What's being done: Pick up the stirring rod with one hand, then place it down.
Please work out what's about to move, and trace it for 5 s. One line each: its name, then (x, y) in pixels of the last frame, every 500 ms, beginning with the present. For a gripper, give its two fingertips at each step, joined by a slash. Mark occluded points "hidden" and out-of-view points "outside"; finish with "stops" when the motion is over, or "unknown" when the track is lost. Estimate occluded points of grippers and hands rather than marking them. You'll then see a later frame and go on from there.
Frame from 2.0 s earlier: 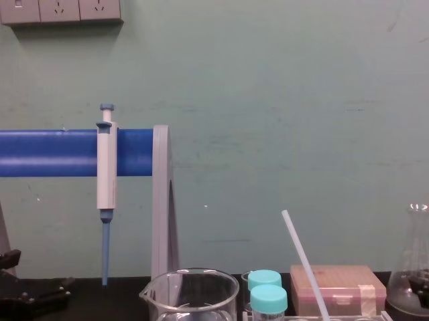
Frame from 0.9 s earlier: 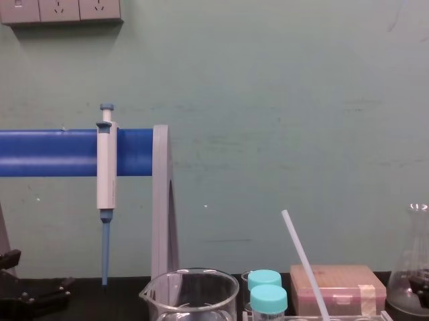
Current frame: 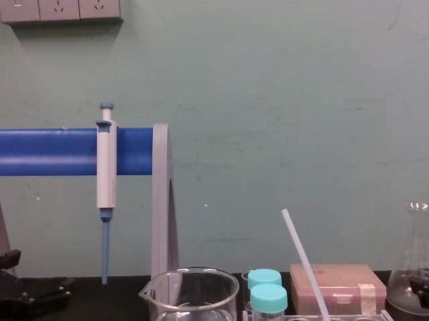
white translucent stirring rod: (316, 293) (316, 293) (316, 293) (316, 293) (316, 293) (316, 293) (316, 293) (318, 292) (317, 284) (323, 263) (349, 205)
right black gripper: (411, 283)/(428, 274) (387, 234)/(426, 237) (313, 226)/(352, 222) (279, 236)/(318, 230) (264, 248)/(303, 243) (268, 250)/(301, 245) (272, 251)/(299, 247) (280, 251)/(294, 248) (284, 241)/(291, 240) (294, 219)/(301, 217) (324, 159)/(332, 156)

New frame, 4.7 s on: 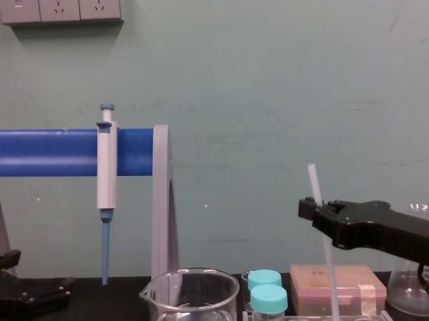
white translucent stirring rod: (328, 253) (363, 172) (383, 143) (391, 149) (390, 152) (389, 154) (387, 156) (386, 158) (385, 159) stops
right black gripper: (300, 209)/(308, 205) (340, 126)/(348, 124) (362, 97)/(371, 95) (370, 102)/(378, 100) (368, 105)/(376, 103) (366, 107)/(375, 105) (365, 109)/(374, 107) (363, 111)/(372, 109) (362, 112)/(371, 110) stops

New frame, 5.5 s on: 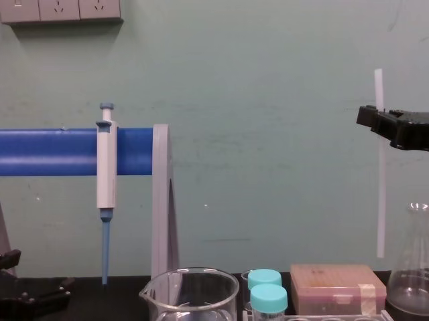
white translucent stirring rod: (382, 163) (369, 171) (348, 201) (336, 230) (332, 247) (329, 262) (328, 280) (328, 282) (324, 283) (323, 287) (324, 292)
right black gripper: (359, 115)/(368, 113) (345, 125)/(353, 122) (323, 154)/(331, 151) (310, 183)/(317, 179) (306, 199)/(314, 195) (304, 215)/(311, 211) (302, 235)/(308, 231) (302, 236)/(309, 233) (297, 237)/(310, 232) (291, 240)/(314, 228) (285, 244)/(319, 225)

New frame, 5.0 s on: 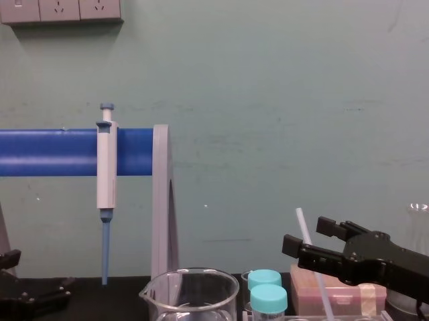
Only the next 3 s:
right black gripper: (285, 244)/(319, 225) (329, 237)/(369, 222) (383, 234)/(428, 224) (391, 267)/(428, 260) (391, 264)/(428, 257) stops

